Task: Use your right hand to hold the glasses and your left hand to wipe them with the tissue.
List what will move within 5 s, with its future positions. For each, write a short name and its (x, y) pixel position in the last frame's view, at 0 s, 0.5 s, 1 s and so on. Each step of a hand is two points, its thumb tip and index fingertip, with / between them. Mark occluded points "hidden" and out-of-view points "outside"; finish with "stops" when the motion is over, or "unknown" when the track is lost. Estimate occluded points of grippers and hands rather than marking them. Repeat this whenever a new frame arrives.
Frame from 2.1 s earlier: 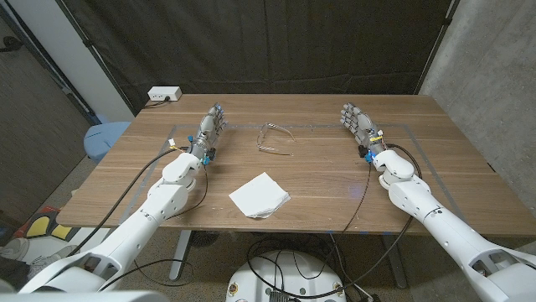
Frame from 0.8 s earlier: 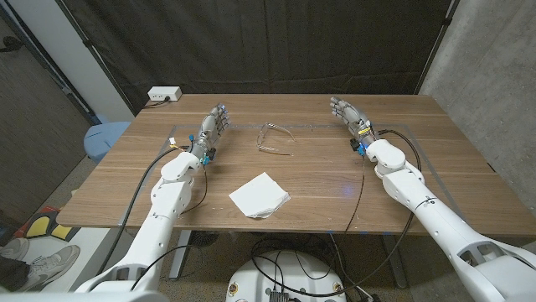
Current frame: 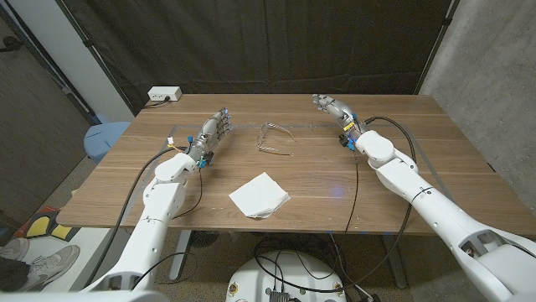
left robot hand: (220, 116)/(226, 110) (222, 118)/(229, 113) (223, 122)/(229, 118) (224, 125)/(229, 122) (229, 128)/(234, 126) (232, 132)/(237, 128) (234, 138)/(235, 129) (237, 146)/(236, 132) (237, 153)/(237, 134) stops
right robot hand: (322, 102)/(314, 96) (310, 103)/(302, 96) (296, 105)/(291, 98) (283, 105)/(280, 96) (271, 107)/(271, 95) (265, 112)/(264, 98) (261, 117)/(257, 101) (260, 121)/(251, 103) (260, 126)/(250, 110) (262, 128)/(253, 114) (264, 131)/(257, 122)

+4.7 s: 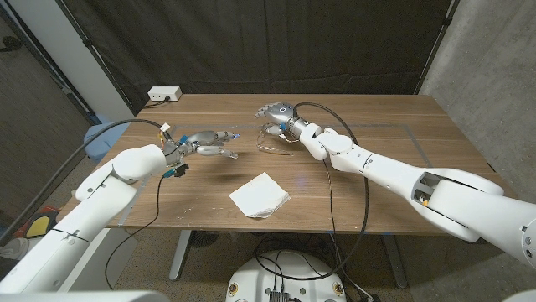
clear-framed glasses: (273, 139) (273, 139) (273, 139) (273, 141) (273, 143) (274, 145) (276, 146) (276, 148) (274, 144) (274, 136) (278, 129)
left robot hand: (238, 157)/(239, 136) (239, 156)/(240, 135) (240, 155)/(241, 135) (240, 154)/(242, 135) (240, 153)/(242, 136) (240, 152)/(242, 135) (241, 151)/(242, 134) (242, 150)/(242, 133) (243, 150)/(244, 133) (246, 150)/(246, 133) (248, 156)/(253, 138)
right robot hand: (263, 128)/(255, 117) (265, 133)/(258, 125) (265, 136)/(260, 130) (265, 136)/(261, 130) (265, 136)/(262, 131) (266, 136)/(263, 131) (267, 137)/(264, 133) (266, 139)/(263, 135) (267, 133)/(264, 130) (270, 121)/(267, 119) (276, 115)/(273, 113)

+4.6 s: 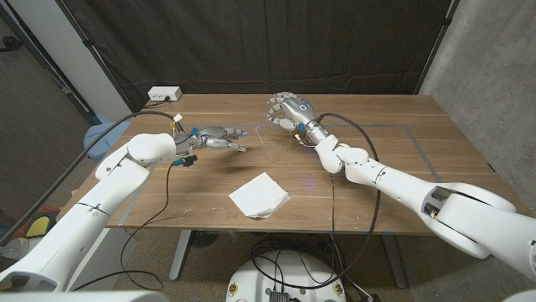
clear-framed glasses: (274, 134) (279, 128) (285, 122) (290, 116) (293, 110) (296, 107) stops
left robot hand: (246, 150)/(246, 133) (249, 157)/(254, 139) (252, 164)/(262, 145) (254, 171)/(269, 151) (250, 179)/(268, 162) (245, 187)/(266, 172) (246, 195)/(268, 178) (247, 201)/(271, 184) (247, 202)/(267, 185) (250, 200)/(263, 186) (252, 193)/(255, 191)
right robot hand: (271, 119)/(268, 117) (277, 114)/(275, 112) (283, 109)/(281, 106) (289, 104)/(287, 101) (293, 97)/(292, 94) (298, 94)/(297, 90) (302, 96)/(301, 91) stops

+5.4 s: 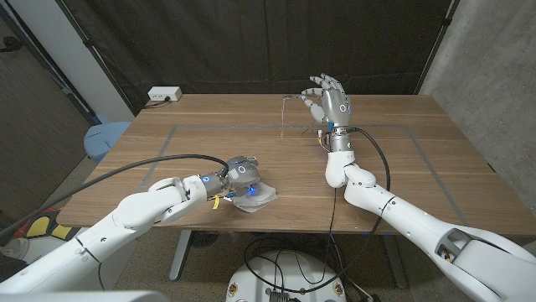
clear-framed glasses: (298, 108) (298, 108) (300, 109) (301, 110) (298, 113) (288, 119) (278, 122) (270, 119) (265, 116) (265, 115) (267, 111)
white tissue: (253, 195) (260, 167) (260, 147) (257, 132) (253, 117) (249, 104) (252, 99) (254, 99) (253, 101) (251, 104) (250, 107)
left robot hand: (250, 192)/(252, 190) (254, 165)/(259, 162) (252, 146)/(256, 142) (248, 130)/(252, 126) (245, 115)/(248, 111) (243, 104)/(245, 99) (246, 103)/(249, 99) (247, 104)/(251, 101) (246, 106)/(249, 103) (244, 109)/(248, 105) (244, 111)/(248, 107)
right robot hand: (301, 97)/(301, 93) (301, 97)/(301, 94) (303, 98)/(302, 94) (304, 99)/(303, 95) (301, 102)/(299, 99) (290, 110)/(287, 105) (278, 111)/(275, 107) (271, 111)/(267, 106) (267, 109)/(263, 104) (267, 107)/(262, 102) (268, 103)/(265, 99)

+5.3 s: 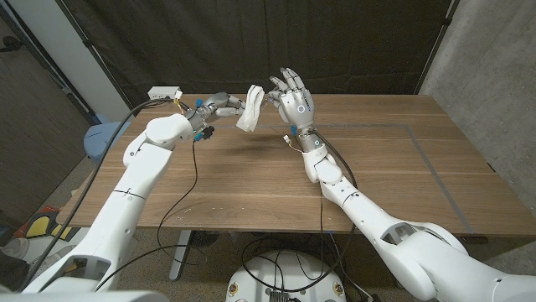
clear-framed glasses: (271, 107) (271, 102) (268, 101) (269, 105) (267, 106) (265, 105) (262, 103) (270, 98) (278, 98) (284, 105) (290, 113)
white tissue: (250, 108) (249, 111) (243, 120) (243, 119) (243, 118) (242, 117) (241, 115) (247, 118) (241, 124) (229, 122) (218, 119)
left robot hand: (244, 112)/(248, 108) (241, 112)/(245, 109) (240, 111)/(243, 108) (240, 111)/(243, 107) (239, 110)/(242, 107) (237, 110)/(241, 106) (236, 109)/(240, 105) (237, 112)/(240, 108) (232, 117)/(234, 114) (224, 116)/(227, 114) (215, 114)/(219, 112)
right robot hand: (270, 99)/(267, 95) (270, 96)/(267, 92) (266, 98)/(264, 93) (265, 102)/(264, 98) (264, 104)/(262, 100) (261, 105)/(258, 101) (258, 106)/(254, 101) (264, 101)/(262, 97) (272, 98)/(270, 94) (279, 102)/(276, 98) (286, 107)/(282, 104)

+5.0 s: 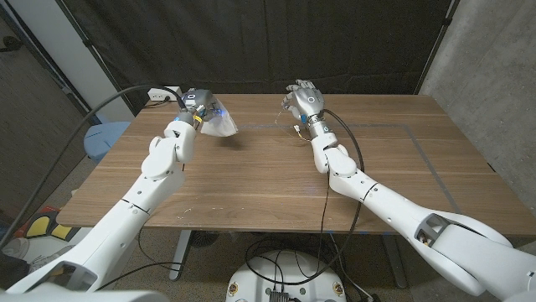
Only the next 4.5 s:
clear-framed glasses: (290, 113) (296, 126) (303, 137) (307, 143) (306, 141) (303, 143) (301, 147) (300, 147) (296, 144) (294, 143)
white tissue: (218, 119) (221, 127) (221, 133) (224, 133) (228, 131) (231, 128) (233, 127) (237, 127) (239, 127) (241, 128)
left robot hand: (215, 114)/(219, 112) (221, 121)/(225, 118) (223, 128)/(228, 125) (227, 131)/(231, 124) (232, 133)/(235, 121) (237, 135)/(240, 117) (242, 134)/(244, 112) (245, 124)/(246, 100) (242, 107)/(245, 86) (240, 97)/(245, 77)
right robot hand: (286, 107)/(282, 104) (291, 119)/(288, 116) (296, 129)/(293, 125) (298, 135)/(296, 130) (299, 135)/(296, 129) (299, 135)/(296, 126) (298, 131)/(296, 119) (294, 121)/(292, 110) (291, 108)/(289, 101) (290, 100)/(287, 95)

